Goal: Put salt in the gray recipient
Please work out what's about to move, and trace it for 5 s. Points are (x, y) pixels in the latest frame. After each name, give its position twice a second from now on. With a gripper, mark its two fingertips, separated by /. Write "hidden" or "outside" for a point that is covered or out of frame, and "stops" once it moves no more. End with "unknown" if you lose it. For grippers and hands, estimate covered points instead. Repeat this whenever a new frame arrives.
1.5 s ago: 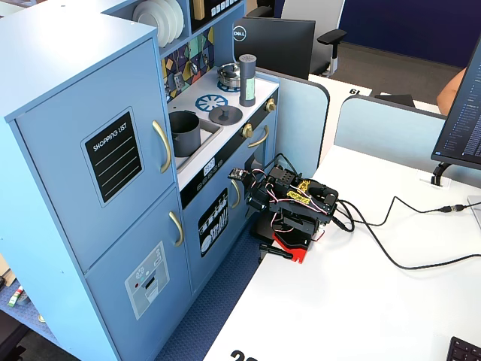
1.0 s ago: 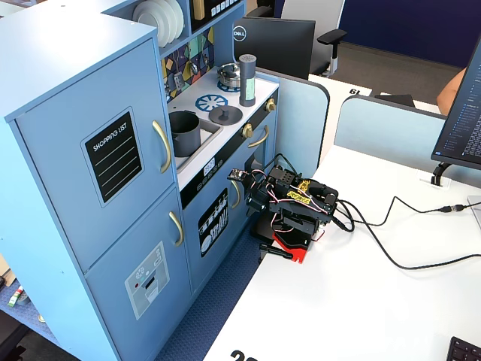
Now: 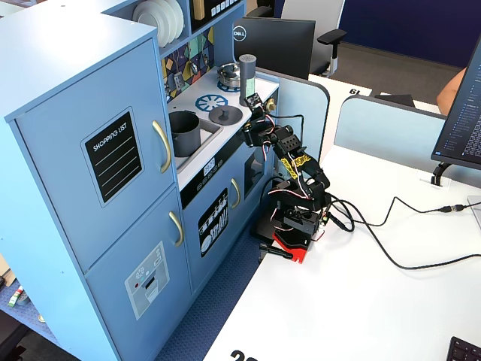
gray salt shaker: (247, 80) (247, 80) (247, 80) (247, 80) (247, 80) (247, 80) (247, 80) (245, 80) (243, 80) (231, 75) (211, 72)
black robot gripper: (240, 137)/(244, 137) (242, 113)/(254, 116) (244, 89)/(265, 96) (241, 90)/(262, 93) (237, 84)/(258, 85) (232, 80)/(254, 80) (232, 80)/(252, 79) (233, 80)/(251, 79) (232, 80)/(249, 78) (218, 75)/(236, 73) (197, 71)/(215, 70)

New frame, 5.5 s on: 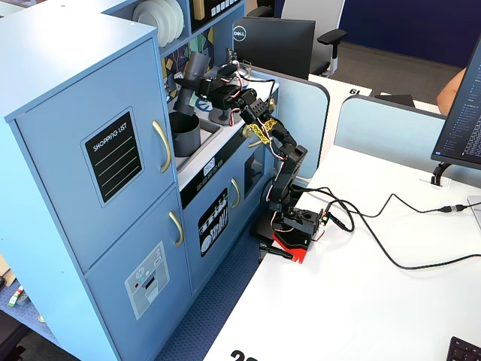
gray salt shaker: (192, 83) (180, 93) (179, 94) (177, 96) (176, 97) (176, 98) (177, 98) (177, 97) (177, 96) (177, 99) (187, 88)
black robot gripper: (175, 80)/(193, 80) (165, 86)/(177, 93) (163, 77)/(171, 98) (163, 77)/(169, 99) (163, 77)/(168, 100) (163, 78)/(168, 101) (164, 79)/(168, 101) (163, 77)/(168, 100) (163, 75)/(168, 99) (163, 80)/(168, 102) (170, 74)/(179, 93)

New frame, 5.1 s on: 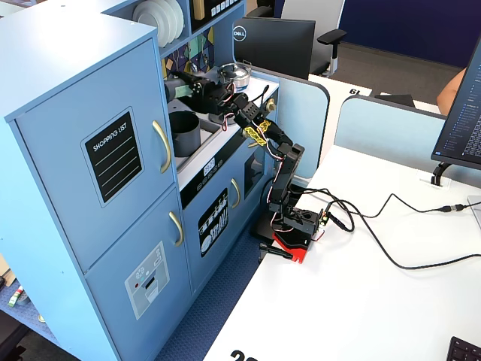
gray salt shaker: (189, 85) (219, 65) (247, 62) (253, 71) (247, 78) stops
black robot gripper: (171, 72)/(181, 91) (209, 55)/(219, 68) (234, 57)/(250, 64) (241, 70)/(259, 70) (236, 79)/(254, 77) (234, 80)/(252, 78) (235, 81)/(255, 79) (241, 85)/(260, 85) (243, 122)/(251, 122) (244, 154)/(248, 153) (245, 182)/(248, 181)

